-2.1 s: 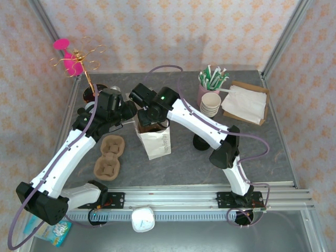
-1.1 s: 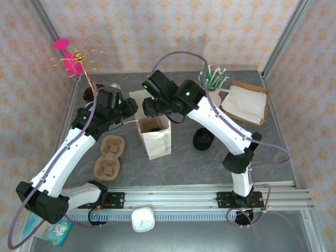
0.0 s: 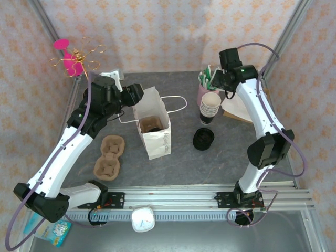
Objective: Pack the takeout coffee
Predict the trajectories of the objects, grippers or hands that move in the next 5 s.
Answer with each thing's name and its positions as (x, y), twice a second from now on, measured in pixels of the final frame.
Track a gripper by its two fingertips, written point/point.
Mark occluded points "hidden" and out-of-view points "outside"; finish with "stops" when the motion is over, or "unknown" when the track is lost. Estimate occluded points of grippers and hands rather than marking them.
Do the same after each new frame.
white wrapped straw: (222, 90) (222, 90) (222, 90) (222, 90) (220, 85) (218, 78) (216, 71) (185, 91) (163, 114) hidden hidden
robot's left gripper: (131, 90)/(140, 88) (136, 91)/(145, 89) (138, 91)/(147, 90) (138, 90)/(148, 89) (137, 87)/(147, 85) (132, 87)/(142, 85) (120, 93)/(130, 90) (112, 104)/(122, 101) (112, 108)/(123, 104) (116, 104)/(127, 101) (139, 96)/(150, 95)
robot's right gripper: (218, 82)/(227, 85) (232, 91)/(242, 95) (231, 94)/(242, 99) (233, 94)/(237, 96) (236, 91)/(236, 91) (246, 84)/(246, 84) (237, 82)/(237, 82) (189, 97)/(189, 97) (170, 105)/(175, 104) (171, 89)/(185, 87) (234, 84)/(246, 93)

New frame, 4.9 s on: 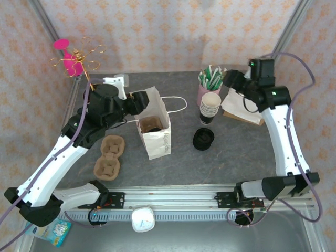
white paper napkin: (245, 104) (245, 104) (245, 104) (245, 104) (245, 104) (245, 104) (246, 103) (248, 103) (250, 95) (249, 86) (232, 75)
robot's left gripper: (135, 95)/(146, 94) (143, 96)/(154, 96) (140, 97)/(152, 98) (138, 96)/(151, 98) (137, 96)/(151, 97) (138, 97)/(152, 98) (139, 97)/(153, 98) (139, 97)/(153, 98) (138, 90)/(152, 91) (142, 85)/(156, 86) (180, 89)/(197, 100)
robot's right gripper: (226, 78)/(239, 86) (231, 106)/(245, 112) (225, 109)/(240, 108) (224, 112)/(237, 109) (224, 109)/(236, 107) (223, 110)/(235, 107) (226, 105)/(234, 103) (232, 103)/(232, 103) (250, 86)/(250, 86) (265, 68)/(265, 68) (251, 53)/(251, 53)

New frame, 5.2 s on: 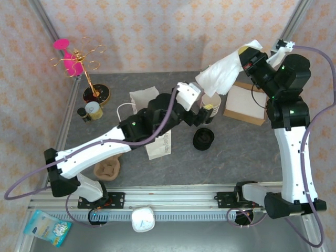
white paper napkin: (226, 70) (213, 72) (201, 79) (199, 82) (190, 84) (160, 82) (151, 89) (148, 99) (151, 108) (153, 110) (152, 111)
robot's left gripper: (191, 88)/(210, 103) (168, 67)/(189, 84) (169, 74)/(184, 90) (187, 82)/(194, 92) (188, 84)/(189, 84) (163, 82)/(163, 82) (152, 93)/(152, 93) (150, 100)/(151, 100) (145, 100)/(155, 98) (140, 91)/(148, 89) (144, 104)/(147, 104)
robot's right gripper: (241, 50)/(241, 50) (219, 52)/(219, 52) (206, 60)/(206, 60) (202, 67)/(202, 67) (200, 69)/(200, 68) (204, 62)/(212, 61) (201, 81)/(211, 84) stops

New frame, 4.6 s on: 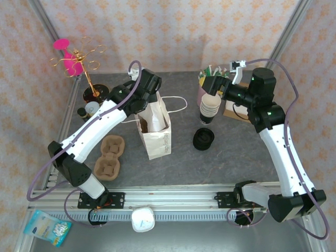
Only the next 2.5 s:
robot's left gripper: (141, 92)/(147, 91) (143, 104)/(148, 103) (139, 86)/(150, 84) (64, 124)/(81, 109) (82, 135)/(99, 125) (92, 119)/(110, 114)
robot's right gripper: (201, 81)/(211, 83) (200, 82)/(211, 85) (208, 79)/(222, 84) (244, 110)/(260, 122) (236, 114)/(252, 123) (227, 115)/(244, 119)

